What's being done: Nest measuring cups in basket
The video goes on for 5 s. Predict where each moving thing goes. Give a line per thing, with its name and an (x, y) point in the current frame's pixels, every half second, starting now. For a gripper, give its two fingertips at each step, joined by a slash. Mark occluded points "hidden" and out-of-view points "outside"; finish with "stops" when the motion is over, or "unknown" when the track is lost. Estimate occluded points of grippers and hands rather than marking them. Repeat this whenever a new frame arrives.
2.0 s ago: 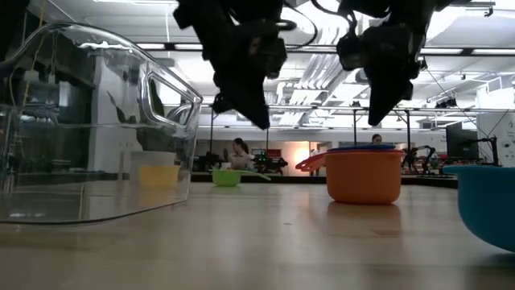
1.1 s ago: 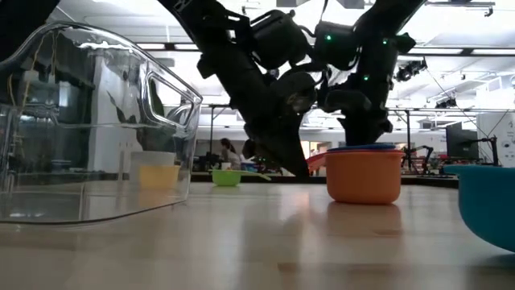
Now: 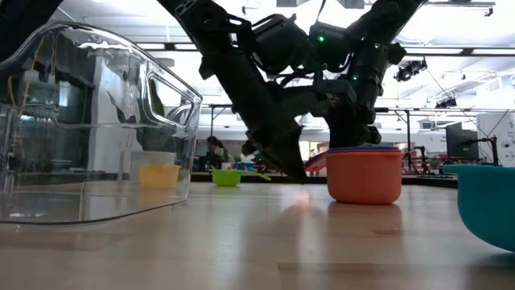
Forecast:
yellow measuring cup: (159, 176) (159, 176) (159, 176) (159, 176) (159, 176) (160, 174) (163, 172) (213, 70) (237, 49) (251, 58) (265, 68)
robot's left gripper: (302, 179)/(302, 179) (238, 106)/(238, 106) (186, 34)/(186, 34) (173, 76)/(175, 72) (143, 150)/(130, 152) (154, 169)/(134, 173) (151, 175)/(149, 175) (222, 56)/(221, 56) (222, 67)/(222, 67) (236, 74)/(235, 75) (238, 62)/(234, 64)
robot's right gripper: (331, 168)/(331, 168) (365, 130)/(365, 130) (372, 73)/(372, 73) (371, 71)/(371, 71) (368, 70)/(368, 70) (368, 70)/(368, 70) (368, 70)/(368, 70) (312, 44)/(315, 51) (247, 50)/(259, 83) (239, 60)/(248, 84) (252, 70)/(253, 70)

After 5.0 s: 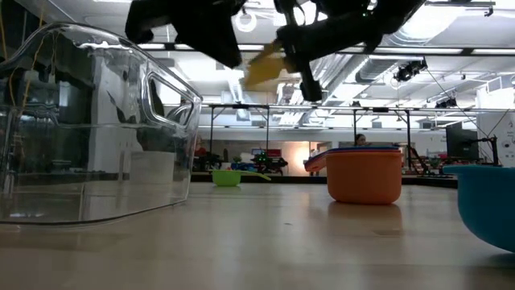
yellow measuring cup: (265, 68) (347, 81) (362, 56) (307, 35) (280, 22) (275, 14) (269, 19) (260, 32) (263, 35) (272, 42) (284, 45)
robot's left gripper: (238, 62)/(234, 64) (217, 39)/(211, 38) (232, 9)/outside (274, 2)/outside outside outside/(290, 4) (282, 5)/(284, 7) (268, 24)/(268, 24) (240, 49)/(240, 49) (251, 54)/(250, 54) (258, 57)/(257, 58)
robot's right gripper: (252, 70)/(253, 70) (333, 70)/(333, 70) (345, 39)/(345, 39) (315, 14)/(315, 14) outside outside outside outside outside/(338, 23) outside/(317, 31) (305, 6)/(307, 23)

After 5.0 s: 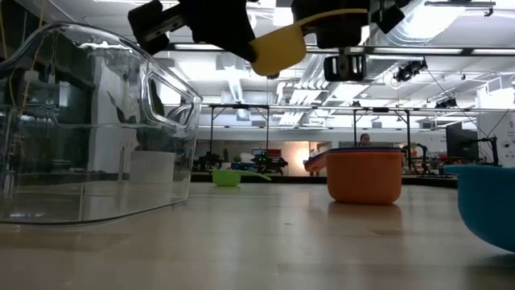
yellow measuring cup: (284, 45) (295, 41) (368, 69) (378, 52) (393, 35) (377, 42) (351, 42) (334, 44) (295, 72) (266, 46) (283, 38)
robot's left gripper: (258, 57)/(257, 58) (272, 44)/(269, 46) (272, 26)/(262, 32) (261, 2)/outside outside (292, 7)/outside (327, 49)/(328, 42) (315, 53)/(318, 53) (297, 73)/(297, 73) (265, 53)/(265, 53) (276, 53)/(276, 53)
robot's right gripper: (305, 6)/(307, 23) (325, 21)/(325, 22) (414, 60)/(414, 60) (393, 31)/(393, 31) (429, 12)/(429, 12) (411, 26)/(411, 26) (383, 31)/(383, 31) (362, 9)/(362, 9) outside/(372, 15) (420, 22)/(424, 55) (316, 8)/(322, 38)

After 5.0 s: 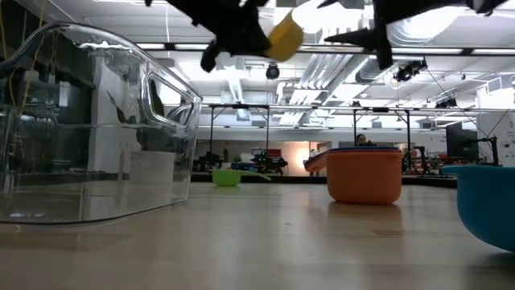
yellow measuring cup: (283, 38) (303, 50) (307, 51) (418, 44) (376, 74) (367, 111) (364, 126) (360, 135) (361, 155) (361, 163) (361, 163)
robot's left gripper: (276, 53)/(276, 53) (292, 64)/(292, 64) (292, 64)/(296, 61) (266, 17)/(271, 2) outside outside outside outside outside outside outside
robot's right gripper: (316, 8)/(322, 38) (293, 16)/(302, 35) (305, 28)/(305, 28) (379, 24)/(379, 24) (331, 54)/(331, 54) (330, 93)/(330, 93) (328, 96)/(328, 103) (322, 92)/(326, 120) (316, 77)/(318, 102) (324, 58)/(328, 78) (379, 89)/(386, 106)

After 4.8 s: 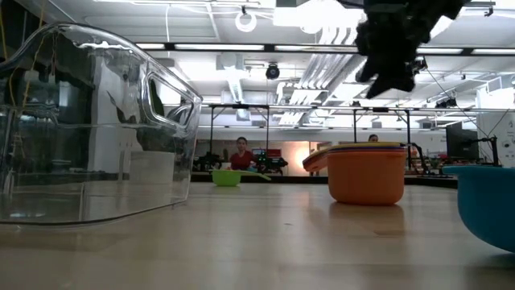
green measuring cup: (230, 177) (230, 177) (230, 177) (230, 177) (230, 177) (230, 177) (235, 176) (251, 178) (261, 180) stops
robot's right gripper: (362, 83)/(368, 98) (372, 74)/(379, 97) (324, 64)/(333, 84) (271, 136)/(286, 140) (235, 158)/(249, 157) (221, 163)/(232, 164) (232, 174)/(232, 174) (256, 176)/(256, 176) (260, 158)/(260, 158) (299, 136)/(299, 136) (360, 128)/(360, 128)

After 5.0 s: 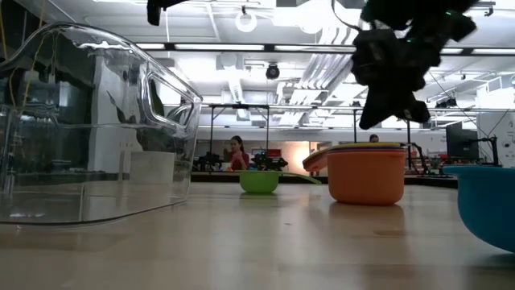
yellow measuring cup: (361, 163) (361, 163) (368, 163) (377, 164) stops
orange measuring cup: (364, 176) (364, 176) (371, 177) (381, 177) stops
red measuring cup: (363, 172) (363, 172) (370, 172) (380, 172) stops
dark blue measuring cup: (362, 167) (362, 167) (369, 167) (379, 168) stops
robot's right gripper: (360, 128)/(360, 128) (341, 137)/(341, 137) (328, 157)/(328, 157) (322, 150)/(322, 150) (317, 146)/(317, 146) (315, 156)/(315, 156) (298, 179)/(298, 179) (294, 174)/(294, 174) (295, 171)/(295, 171) (356, 164)/(356, 164) (328, 133)/(331, 138)

